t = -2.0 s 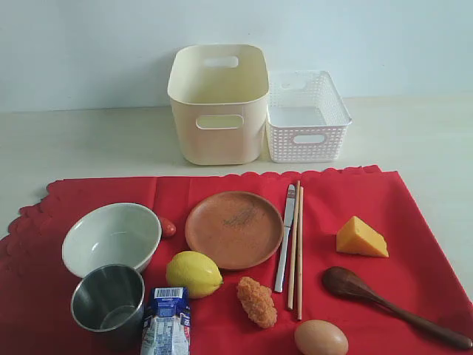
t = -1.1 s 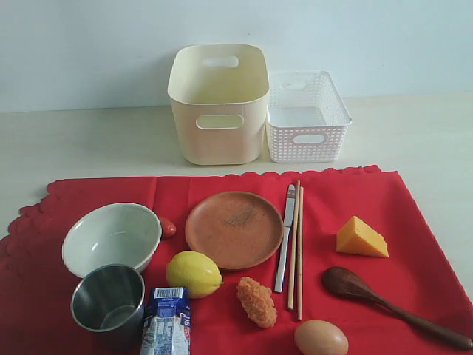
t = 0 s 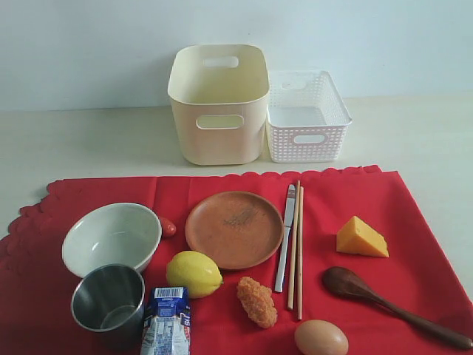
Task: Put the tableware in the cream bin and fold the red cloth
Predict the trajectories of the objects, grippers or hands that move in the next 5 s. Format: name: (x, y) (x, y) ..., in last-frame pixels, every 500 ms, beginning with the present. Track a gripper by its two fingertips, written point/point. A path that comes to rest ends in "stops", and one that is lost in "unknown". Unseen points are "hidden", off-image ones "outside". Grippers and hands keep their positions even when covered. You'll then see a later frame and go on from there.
yellow cheese wedge: (361, 239) (361, 239) (361, 239) (361, 239) (361, 239) (361, 239) (361, 239) (361, 239) (361, 239) (347, 175) (316, 107)
robot's right gripper: outside outside outside outside outside (413, 182)/(445, 175) (364, 242)/(386, 199) (370, 250)/(377, 205) (357, 253)/(360, 221) (356, 220)/(361, 197) (296, 84)/(312, 68)

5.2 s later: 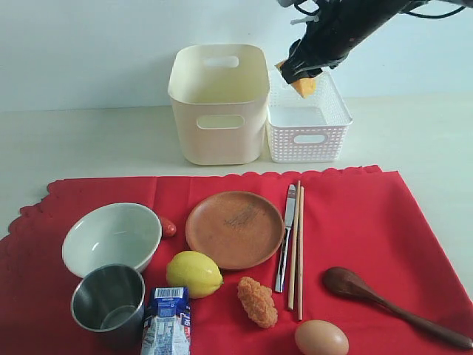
yellow cheese wedge: (298, 78) (305, 111) (309, 132) stops
brown egg: (321, 339) (321, 339) (321, 339) (321, 339) (321, 339) (321, 339) (321, 339) (321, 339) (322, 339) (322, 339) (322, 320)
robot's right gripper: (285, 79)/(302, 67) (291, 106)/(307, 98) (298, 126)/(313, 117) (300, 92)/(326, 78) (316, 83)/(345, 76) (326, 157)/(353, 148) (298, 268)/(316, 234) (306, 319)/(323, 271) outside/(318, 307) outside/(324, 330) (309, 345)/(323, 306)

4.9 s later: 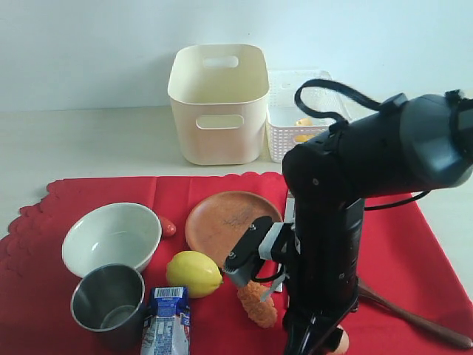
brown egg: (323, 339) (320, 242) (316, 145) (316, 91) (319, 103) (320, 106) (322, 115) (325, 139) stops
robot's right gripper: outside/(325, 325) (300, 197)/(323, 169) (300, 88)/(329, 78) (300, 89)/(324, 83) (306, 107)/(328, 98) (306, 108)/(328, 99) (309, 118)/(331, 108) (312, 104)/(343, 91) (356, 57)/(357, 57) (381, 98)/(381, 98) (405, 143)/(405, 143)

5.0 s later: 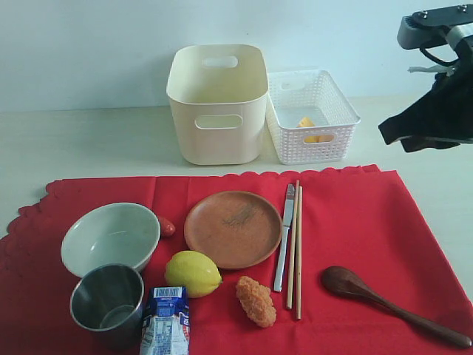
orange fried chicken piece: (257, 302) (257, 302) (257, 302) (257, 302) (257, 302) hidden hidden (258, 306) hidden hidden (326, 121)
robot's right gripper: (405, 143)/(405, 143) (388, 150)/(389, 150) (345, 138)/(345, 138) (316, 165)/(325, 161) (279, 220)/(306, 193) (249, 307)/(271, 261) (243, 327)/(277, 296) (240, 330)/(267, 306) (241, 305)/(269, 281) (281, 205)/(313, 186) (311, 115)/(345, 106)

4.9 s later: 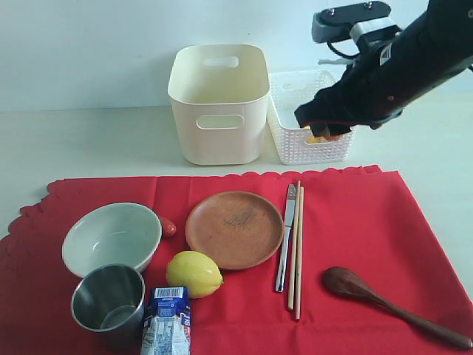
orange fried chicken piece: (329, 127) (315, 95) (299, 114) hidden hidden hidden hidden hidden hidden hidden hidden
robot's right gripper: (311, 131)/(345, 121) (301, 90)/(331, 86) (283, 114)/(308, 110) (282, 128)/(306, 122) (285, 107)/(319, 97) (302, 86)/(316, 84) (326, 97)/(327, 97) (349, 136)/(350, 136) (251, 216)/(253, 214) (202, 277)/(225, 238) (175, 262)/(208, 232)

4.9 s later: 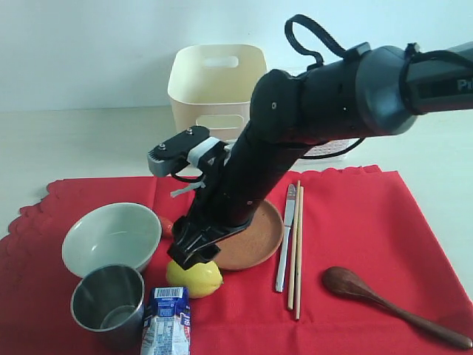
yellow lemon: (194, 274) (194, 274) (194, 277) (233, 210) (271, 143) (309, 76) (304, 93) (299, 108) (296, 109) (293, 111) (290, 112)
robot's right gripper: (180, 265)/(212, 233) (165, 274)/(197, 244) (167, 288)/(196, 259) (162, 219)/(195, 193) (264, 93)/(298, 82) (290, 70)/(319, 63) (284, 96)/(309, 86) (284, 105)/(308, 93) (282, 94)/(314, 79) (316, 46)/(342, 38) (360, 10)/(360, 10)

